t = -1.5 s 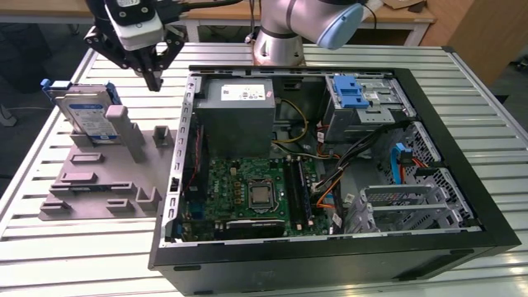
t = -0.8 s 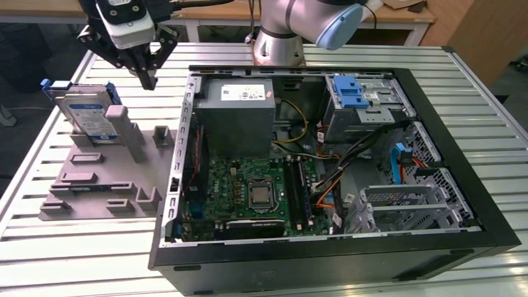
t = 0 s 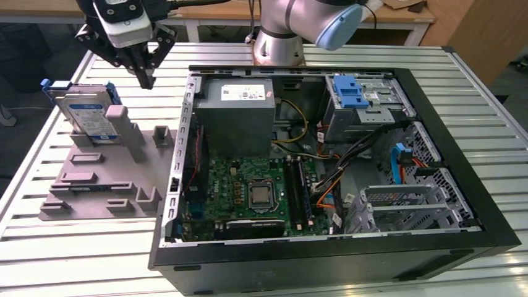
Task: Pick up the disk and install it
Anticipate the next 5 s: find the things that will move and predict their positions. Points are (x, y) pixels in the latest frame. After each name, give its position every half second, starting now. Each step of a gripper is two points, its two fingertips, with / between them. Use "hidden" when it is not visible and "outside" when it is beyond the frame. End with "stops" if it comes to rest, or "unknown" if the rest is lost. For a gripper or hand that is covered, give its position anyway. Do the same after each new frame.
black robot gripper: (144, 88)/(149, 88) (143, 88)/(149, 88) (142, 88)/(148, 88) (140, 87)/(146, 87) (138, 87)/(144, 87) (136, 87)/(142, 87) (133, 86)/(139, 86) (129, 85)/(135, 85) (127, 85)/(133, 85) stops

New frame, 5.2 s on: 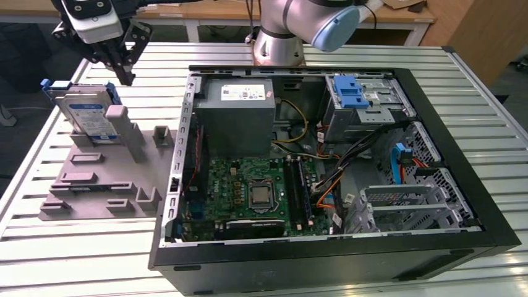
black robot gripper: (124, 85)/(130, 85) (122, 84)/(128, 84) (120, 84)/(126, 84) (119, 84)/(124, 84) (118, 84)/(124, 84) (116, 83)/(122, 83) (113, 83)/(119, 83) (110, 82)/(116, 82) (107, 82)/(113, 82) (104, 81)/(110, 81) (101, 81)/(108, 81)

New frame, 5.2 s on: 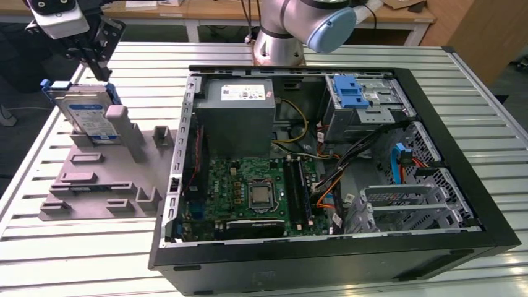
black robot gripper: (100, 81)/(106, 81) (97, 80)/(103, 80) (93, 80)/(100, 80) (92, 79)/(98, 79) (92, 79)/(97, 79) (90, 79)/(96, 79) (86, 80)/(92, 80) (79, 80)/(85, 80) (67, 79)/(73, 79) (59, 79)/(64, 79) (53, 79)/(59, 79)

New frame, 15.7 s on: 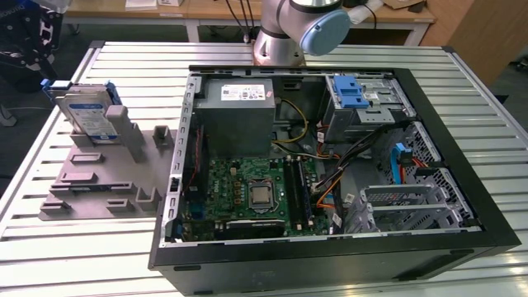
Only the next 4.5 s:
black robot gripper: (50, 80)/(54, 78) (50, 81)/(54, 78) (50, 81)/(54, 78) (50, 82)/(54, 78) (48, 84)/(56, 77) (47, 90)/(59, 75) (49, 96)/(64, 78) (50, 100)/(67, 79) (52, 102)/(68, 81) (53, 104)/(70, 84)

